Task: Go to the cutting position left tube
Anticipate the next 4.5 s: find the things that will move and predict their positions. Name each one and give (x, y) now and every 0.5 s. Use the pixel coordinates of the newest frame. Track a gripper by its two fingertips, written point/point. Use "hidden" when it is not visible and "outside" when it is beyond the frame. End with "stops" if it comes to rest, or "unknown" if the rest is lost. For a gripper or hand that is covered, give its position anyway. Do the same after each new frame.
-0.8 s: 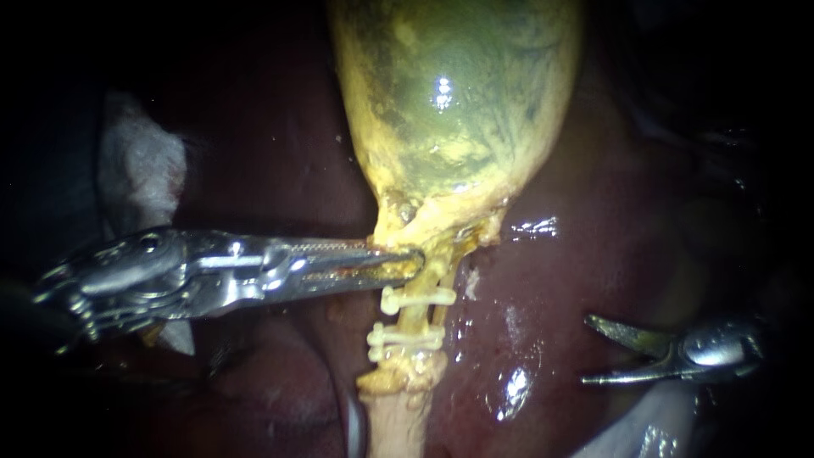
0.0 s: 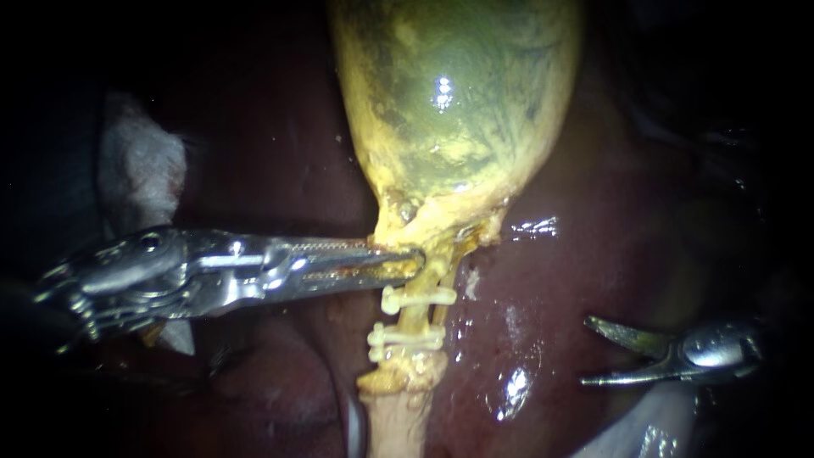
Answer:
left gripper: (424, 256)/(416, 272) (418, 246)/(411, 263) (415, 234)/(408, 253) stops
right gripper: (585, 321)/(580, 382) (580, 322)/(575, 383) (567, 327)/(560, 388) (517, 314)/(504, 365) (479, 307)/(461, 349) (459, 307)/(437, 343) (438, 307)/(414, 337) (413, 306)/(384, 327) (393, 305)/(360, 317) (390, 304)/(357, 316)

